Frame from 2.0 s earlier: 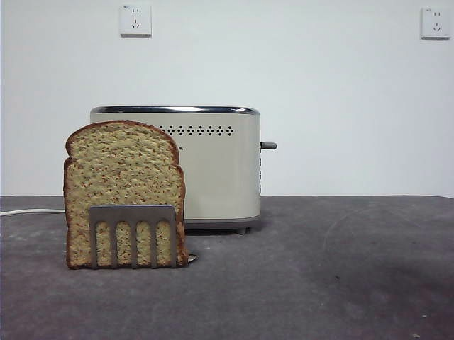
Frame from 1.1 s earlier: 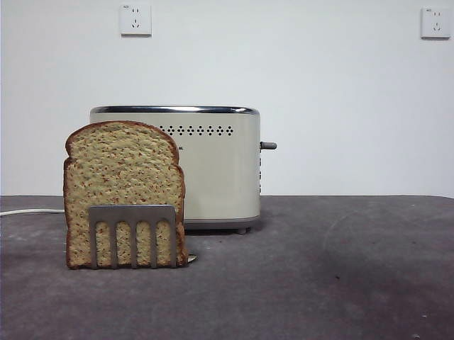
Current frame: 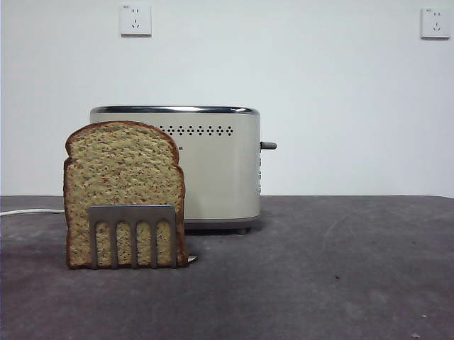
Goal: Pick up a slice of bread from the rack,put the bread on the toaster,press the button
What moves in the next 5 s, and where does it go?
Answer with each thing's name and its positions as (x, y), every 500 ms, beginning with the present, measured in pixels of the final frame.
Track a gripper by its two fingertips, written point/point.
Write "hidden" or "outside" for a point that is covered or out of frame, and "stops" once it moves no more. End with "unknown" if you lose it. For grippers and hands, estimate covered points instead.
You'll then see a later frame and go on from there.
slice of bread: (125, 195) (125, 195) (125, 195) (125, 195) (124, 194) (127, 161) (154, 20) (163, 35) (167, 75) (173, 87) (172, 119)
left gripper: outside outside (87, 38)/(93, 39) (119, 121)/(130, 115) (125, 151)/(132, 142) (126, 143)/(130, 140) outside outside (167, 54)/(169, 52) (177, 68)/(179, 66) (174, 63)/(177, 62)

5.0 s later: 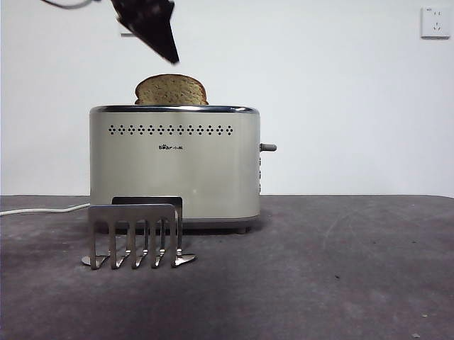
slice of bread: (172, 120) (172, 120) (172, 120) (172, 121) (172, 129) (172, 144) (172, 146) (171, 136) (171, 118) stops
gray toaster lever: (269, 147) (269, 147) (269, 147) (269, 148) (269, 156) (269, 170) (269, 176) (269, 165) (268, 146) stops
right gripper: outside (331, 26)/(333, 29) (285, 66)/(287, 69) (268, 113)/(270, 115) (262, 149)/(265, 151) (264, 162)/(267, 164) (264, 168)/(266, 170) (271, 146)/(273, 149) (281, 110)/(283, 113) outside outside

